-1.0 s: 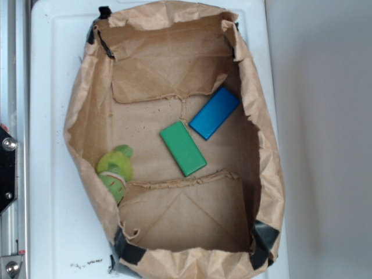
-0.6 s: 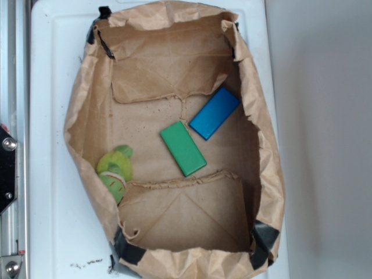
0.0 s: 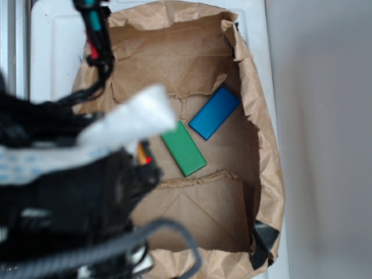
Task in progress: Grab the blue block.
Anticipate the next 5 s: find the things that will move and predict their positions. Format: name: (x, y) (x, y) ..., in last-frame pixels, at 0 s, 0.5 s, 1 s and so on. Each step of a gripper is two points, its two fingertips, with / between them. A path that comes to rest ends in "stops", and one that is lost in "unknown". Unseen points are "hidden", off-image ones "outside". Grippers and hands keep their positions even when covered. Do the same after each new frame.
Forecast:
blue block: (214, 113) (214, 113) (214, 113) (214, 113) (214, 113) (214, 113) (214, 113) (214, 113) (213, 112) (211, 111) (208, 108)
robot's right gripper: (125, 159)/(151, 234) (177, 131)/(215, 178) (182, 129)/(221, 171) (182, 129)/(221, 171) (186, 131)/(223, 168) (221, 110)/(259, 140) (234, 94)/(270, 124) (231, 90)/(265, 122) (207, 77)/(238, 114) (201, 78)/(231, 116) (194, 88)/(228, 123)

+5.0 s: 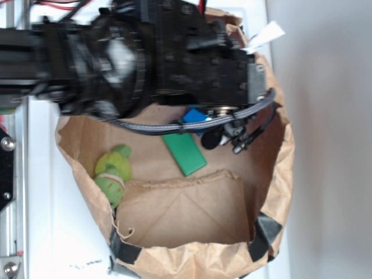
blue block: (208, 108) (208, 108) (207, 108) (205, 109) (205, 109) (203, 108) (202, 109) (203, 111) hidden (157, 143) (160, 146)
green block: (183, 148) (183, 148) (183, 148) (183, 148) (183, 148) (183, 148) (183, 148) (181, 149) (173, 153) (135, 158) (134, 158)
robot's right gripper: (194, 88)/(228, 123) (201, 93)/(235, 125) (196, 101)/(230, 133) (196, 104)/(229, 137) (196, 103)/(229, 136) (190, 116)/(222, 149) (192, 117)/(220, 147) (198, 116)/(220, 139) (187, 123)/(206, 150) (177, 139)/(192, 175) (178, 140)/(192, 180)

